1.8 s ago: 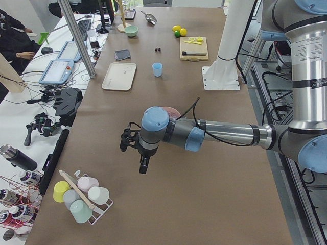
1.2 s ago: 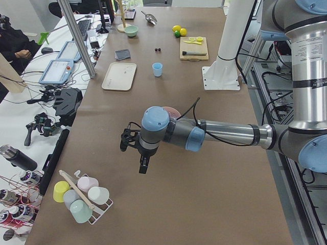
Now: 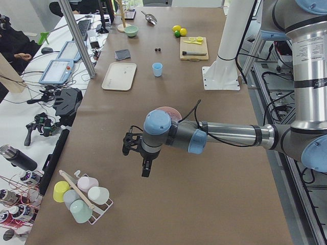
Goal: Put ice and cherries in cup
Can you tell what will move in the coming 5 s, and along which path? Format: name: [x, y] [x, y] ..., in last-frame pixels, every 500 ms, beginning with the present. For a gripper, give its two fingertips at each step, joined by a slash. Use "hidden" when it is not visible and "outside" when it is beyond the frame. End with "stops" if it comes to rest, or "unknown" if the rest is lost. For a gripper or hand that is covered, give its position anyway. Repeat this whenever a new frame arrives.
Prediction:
robot's left gripper: [145, 174]/[148, 155] [146, 175]/[149, 156] [146, 176]/[149, 157] [146, 176]/[149, 158] [146, 176]/[149, 158] [145, 174]/[148, 156] [131, 154]/[137, 137] [132, 135]/[140, 121] [142, 121]/[149, 108] [152, 116]/[156, 104] [158, 124]/[161, 112]

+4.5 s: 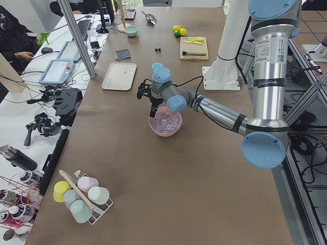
robot's left gripper: [152, 116]/[156, 104] [158, 125]/[161, 113] [163, 127]/[165, 118] [166, 126]/[168, 118] [166, 126]/[168, 119] [166, 127]/[168, 120] [167, 128]/[169, 122] stops

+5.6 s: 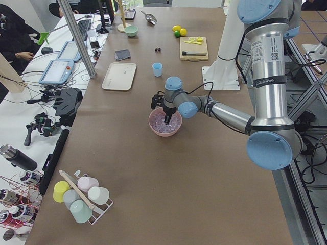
clear ice cube: [167, 124] [160, 105] [156, 85] [156, 66] [157, 66] [157, 66] [157, 65] hidden hidden hidden hidden
robot's left gripper: [167, 124]/[168, 121] [162, 112]/[163, 109] [151, 79]/[152, 76] [157, 63]/[158, 60] [159, 61]/[160, 58] [157, 64]/[158, 61] [156, 64]/[156, 61] [155, 65]/[158, 55] [151, 63]/[155, 53] [141, 90]/[145, 80] [143, 113]/[144, 103]

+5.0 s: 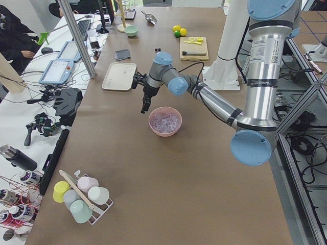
robot's left gripper: [142, 112]/[144, 102] [149, 115]/[149, 103] [152, 112]/[151, 100] [162, 119]/[161, 107] [168, 119]/[167, 110] [171, 120]/[170, 112] [172, 120]/[171, 113] [173, 120]/[172, 114] [174, 120]/[174, 114] stops

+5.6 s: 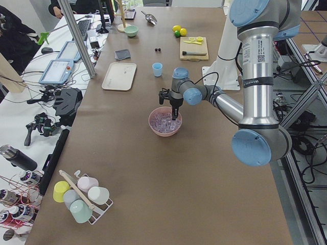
clear ice cube: [174, 121] [165, 112] [156, 103] [154, 89] [158, 72] [158, 65] [156, 65] [155, 65] hidden hidden hidden
robot's left gripper: [174, 120]/[174, 117] [168, 119]/[168, 116] [155, 106]/[156, 103] [147, 76]/[148, 73] [158, 63]/[158, 61] [156, 65]/[156, 62] [155, 64]/[155, 61] [154, 64]/[154, 61] [154, 65]/[156, 57] [156, 64]/[158, 55] [156, 77]/[159, 68]

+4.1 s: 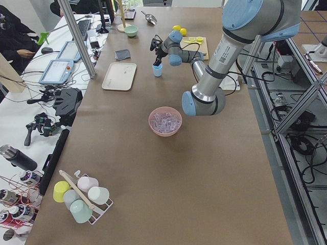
robot's left gripper: [154, 65]/[156, 56] [156, 66]/[158, 57] [156, 80]/[160, 71] [160, 96]/[165, 86] [159, 114]/[164, 103] [161, 121]/[165, 111] [161, 123]/[164, 115] [161, 124]/[164, 116] [161, 125]/[164, 117] [163, 124]/[165, 118] [164, 123]/[165, 119]

